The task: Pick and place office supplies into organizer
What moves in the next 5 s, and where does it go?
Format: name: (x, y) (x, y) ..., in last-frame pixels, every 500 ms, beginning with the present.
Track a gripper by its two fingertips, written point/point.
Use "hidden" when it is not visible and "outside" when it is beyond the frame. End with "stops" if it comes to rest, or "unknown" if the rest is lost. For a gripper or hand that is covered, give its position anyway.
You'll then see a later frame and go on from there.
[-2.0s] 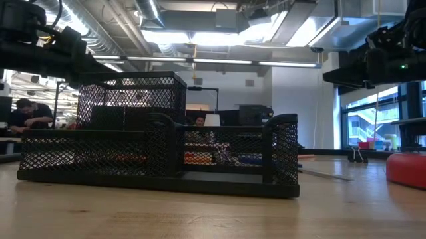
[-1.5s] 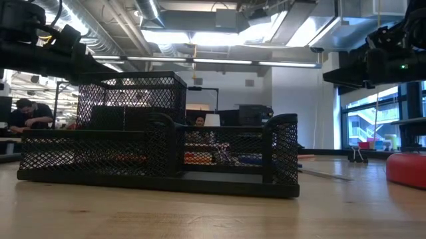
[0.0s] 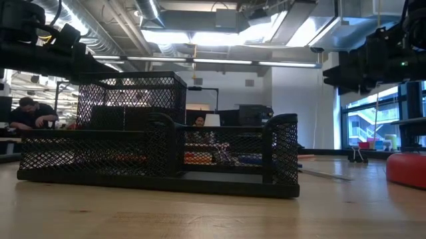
robot's right gripper: (323, 74)/(324, 81) (323, 73)/(324, 82) (322, 73)/(324, 87) (322, 113)/(330, 126) (347, 133)/(360, 141) (349, 136)/(362, 144) (349, 141)/(363, 149) (346, 142)/(359, 150) (346, 147)/(360, 154) stops

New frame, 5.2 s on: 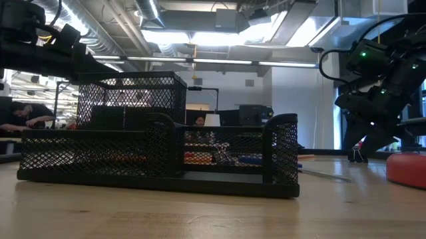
black binder clip: (358, 156) (358, 156) (357, 156) (354, 154) (341, 145) (308, 106) (301, 95) (292, 70) (266, 65) (236, 65) (209, 70)
robot's left gripper: (118, 76)/(119, 75) (118, 76)/(119, 75) (118, 76)/(119, 75) (118, 76)/(119, 75) (118, 76)/(119, 75) (118, 77)/(119, 75) (118, 77)/(119, 75) (118, 77)/(119, 75) (119, 71)/(120, 68) (124, 69)/(123, 61) (136, 72)/(134, 63)
robot's right gripper: (345, 150)/(359, 157) (347, 151)/(356, 155) (349, 152)/(355, 155) (350, 152)/(352, 153) (333, 141)/(333, 141) (298, 97)/(298, 97) (295, 88)/(295, 88) (288, 59)/(288, 60) (271, 59)/(271, 59) (232, 57)/(232, 57) (205, 60)/(205, 60)

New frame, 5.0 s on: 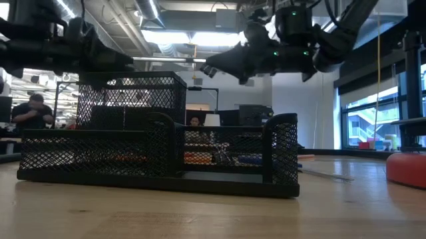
black binder clip: (209, 70) (192, 60) (193, 63) (193, 67) (193, 70) (193, 70) (193, 70) (193, 70) (193, 69) (174, 55) (140, 25)
robot's left gripper: (136, 72)/(134, 63) (158, 77)/(157, 71) (191, 86)/(191, 80) (197, 82)/(198, 75) (198, 79)/(199, 72) (198, 78)/(198, 75) (198, 77)/(198, 76) (198, 77)/(198, 76) (198, 75)/(198, 75) (182, 64)/(182, 63) (154, 8)/(153, 6)
robot's right gripper: (205, 60)/(205, 60) (191, 48)/(191, 49) (191, 51)/(191, 51) (191, 55)/(191, 55) (191, 62)/(191, 62) (191, 61)/(191, 62) (191, 61)/(191, 61) (191, 59)/(191, 61) (194, 48)/(195, 54) (222, 59)/(225, 63) (235, 70)/(238, 74)

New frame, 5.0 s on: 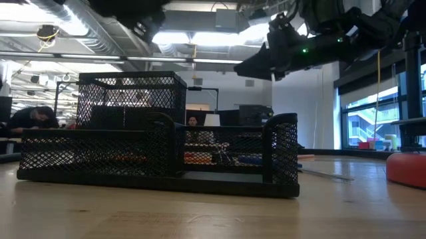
black binder clip: (140, 25) (109, 20) (95, 44) (97, 76) (107, 104) (121, 163) stops
robot's left gripper: (154, 8)/(153, 6) (107, 17)/(104, 15) (88, 66)/(85, 65) (86, 109)/(83, 109) (86, 109)/(77, 107) (86, 107)/(83, 106) (110, 33)/(103, 29) (151, 38)/(148, 36) (147, 78)/(145, 77) (150, 99)/(150, 99) (150, 99)/(151, 99)
robot's right gripper: (235, 70)/(238, 74) (236, 78)/(240, 82) (240, 88)/(243, 93) (240, 88)/(243, 93) (240, 88)/(243, 93) (240, 89)/(243, 93) (241, 93)/(245, 97) (241, 93)/(245, 98) (241, 92)/(244, 98) (242, 94)/(245, 99) (246, 104)/(250, 107)

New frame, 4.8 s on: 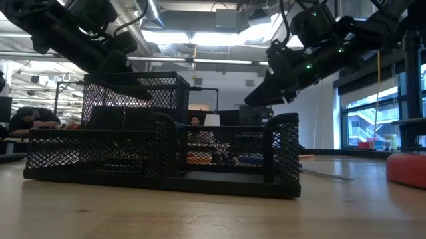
robot's right gripper: (245, 102)/(249, 105) (247, 106)/(251, 108) (247, 109)/(251, 111) (238, 114)/(242, 118) (227, 122)/(232, 129) (228, 135)/(234, 143) (227, 137)/(233, 145) (222, 133)/(229, 140) (214, 144)/(221, 151) (217, 149)/(220, 153) (217, 149)/(220, 153)

